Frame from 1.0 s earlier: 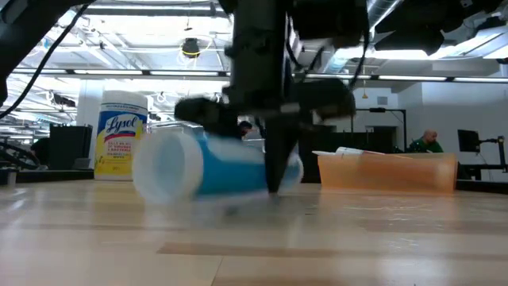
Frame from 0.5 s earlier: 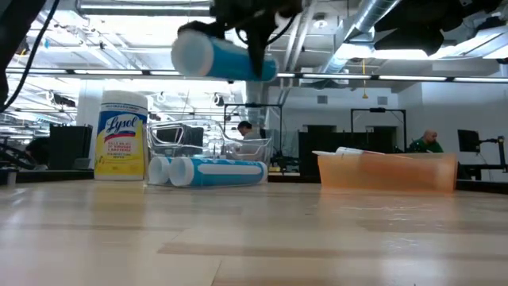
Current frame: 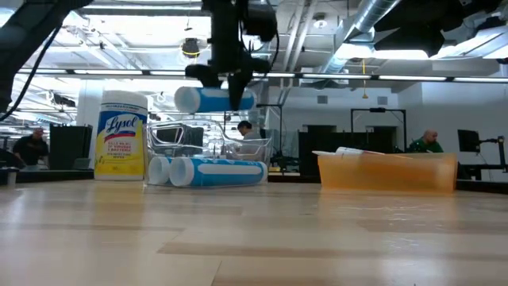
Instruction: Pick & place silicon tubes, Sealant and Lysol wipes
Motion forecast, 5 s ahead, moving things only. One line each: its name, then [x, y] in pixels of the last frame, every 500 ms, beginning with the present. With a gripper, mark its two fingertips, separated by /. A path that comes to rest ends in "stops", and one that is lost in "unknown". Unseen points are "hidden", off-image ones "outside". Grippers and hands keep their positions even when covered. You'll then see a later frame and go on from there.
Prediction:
blue and white sealant tube: [215, 100] [216, 135] [210, 154] stops
robot's left gripper: [220, 108]/[234, 107] [218, 146]/[230, 150] [211, 152]/[225, 157] [207, 116]/[222, 120] [201, 30]/[216, 21] [166, 62]/[177, 47] [147, 62]/[154, 43] [139, 78]/[142, 55] [133, 92]/[139, 73] [137, 77]/[139, 56] [141, 87]/[143, 66]
robot's right gripper: [376, 32]/[375, 48] [376, 32]/[376, 49] [375, 30]/[375, 47] [375, 28]/[374, 45] [389, 15]/[386, 34] outside/[402, 15] outside/[415, 3] outside/[411, 14] outside/[414, 24] outside outside/[441, 15]

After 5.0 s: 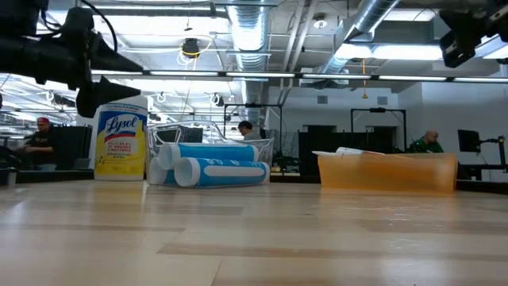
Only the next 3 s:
robot's left gripper: [141, 87]/[143, 66] [137, 104]/[141, 84] stops
robot's right gripper: outside/[441, 15] [462, 24]/[430, 50] [449, 42]/[424, 69] stops

